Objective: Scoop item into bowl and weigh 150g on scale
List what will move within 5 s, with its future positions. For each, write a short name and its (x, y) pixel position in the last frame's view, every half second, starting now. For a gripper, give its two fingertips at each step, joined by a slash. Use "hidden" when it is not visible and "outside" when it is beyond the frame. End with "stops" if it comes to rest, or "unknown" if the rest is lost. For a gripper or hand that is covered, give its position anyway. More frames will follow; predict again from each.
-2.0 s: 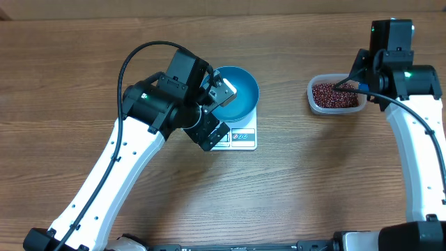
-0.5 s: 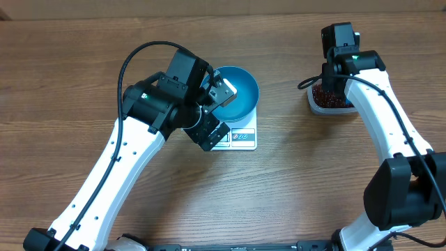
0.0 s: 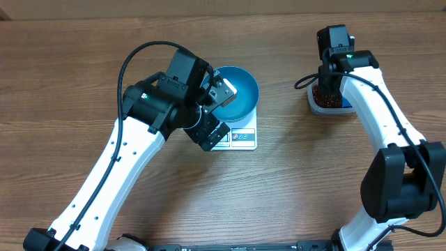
blue scoop: (346, 98) (345, 98) (344, 98) (343, 98) (342, 97) (341, 96) (339, 96) stops
robot's right gripper: (344, 82)/(344, 82) (342, 82)/(342, 82) (337, 84)/(337, 84) (333, 86)/(333, 86) (338, 85)/(338, 85) (336, 86)/(336, 86) (332, 86)/(332, 86) (336, 87)/(336, 87) (334, 87)/(334, 87) (336, 87)/(336, 87) (340, 88)/(340, 88)

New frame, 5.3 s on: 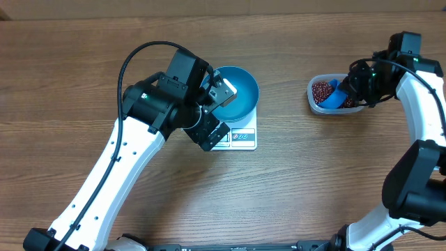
blue scoop: (337, 95) (338, 95) (340, 95) (341, 94) (343, 93) (343, 92) (341, 85) (338, 77) (340, 73) (345, 74) (345, 75)
robot's left gripper: (197, 106)/(222, 134) (197, 106)/(222, 134) (197, 106)/(222, 134) (197, 106)/(222, 134) (197, 106)/(222, 134) (197, 106)/(222, 134) (197, 106)/(222, 134) (197, 106)/(222, 134) (197, 106)/(222, 134) (200, 104)/(226, 131) (216, 119)/(216, 119)
robot's right gripper: (340, 88)/(340, 88) (342, 91)/(342, 91) (346, 94)/(346, 94) (345, 94)/(345, 94) (352, 93)/(352, 93) (355, 92)/(355, 92) (351, 87)/(351, 87) (349, 80)/(349, 80) (359, 79)/(359, 79) stops

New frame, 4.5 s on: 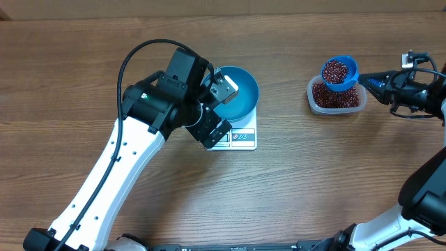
robot's left gripper: (199, 103)/(225, 131) (216, 119)/(216, 119) (222, 131)/(222, 132) (231, 141)/(231, 141) (236, 136)/(236, 136) stops

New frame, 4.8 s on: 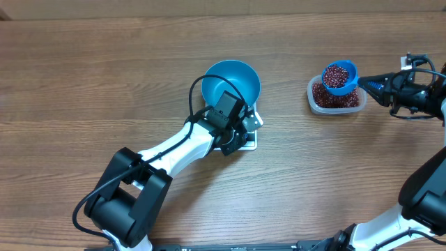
robot's left gripper: (236, 135)/(237, 136) (237, 136)/(237, 136) (237, 136)/(237, 136) (237, 136)/(237, 136) (237, 136)/(237, 136) (237, 137)/(237, 137) (236, 143)/(236, 143) (242, 130)/(242, 130) (225, 102)/(225, 102) (227, 96)/(227, 96) (229, 92)/(230, 92)

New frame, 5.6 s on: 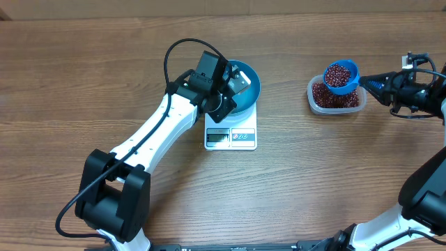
robot's left gripper: (226, 102)/(226, 102) (224, 106)/(224, 106) (223, 109)/(223, 109) (222, 112)/(222, 112) (224, 107)/(224, 107) (228, 89)/(228, 89) (201, 80)/(224, 106) (187, 89)/(206, 122) (196, 105)/(213, 135) (195, 120)/(213, 153) (189, 113)/(211, 144)

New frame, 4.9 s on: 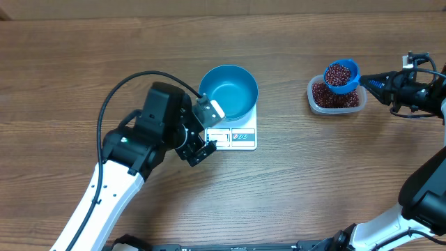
blue scoop: (346, 77) (346, 77) (346, 77) (346, 77) (346, 78) (346, 78) (324, 68) (303, 58) (279, 54) (252, 73) (245, 81)
robot's left gripper: (191, 111)/(213, 143) (190, 126)/(209, 159) (193, 127)/(210, 159) (195, 120)/(213, 152) stops
robot's right gripper: (360, 81)/(360, 81) (361, 80)/(361, 80) (360, 81)/(360, 81) (360, 81)/(360, 81) (360, 81)/(360, 81) (360, 81)/(360, 81) (360, 79)/(360, 79) (333, 49)/(333, 49) (291, 54)/(291, 54) (261, 72)/(261, 72) (252, 81)/(252, 81)

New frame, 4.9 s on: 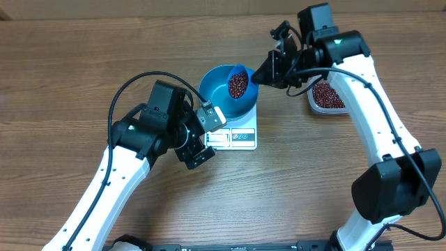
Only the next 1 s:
robot's right gripper: (254, 80)/(254, 80) (248, 80)/(249, 80) (243, 79)/(243, 79)

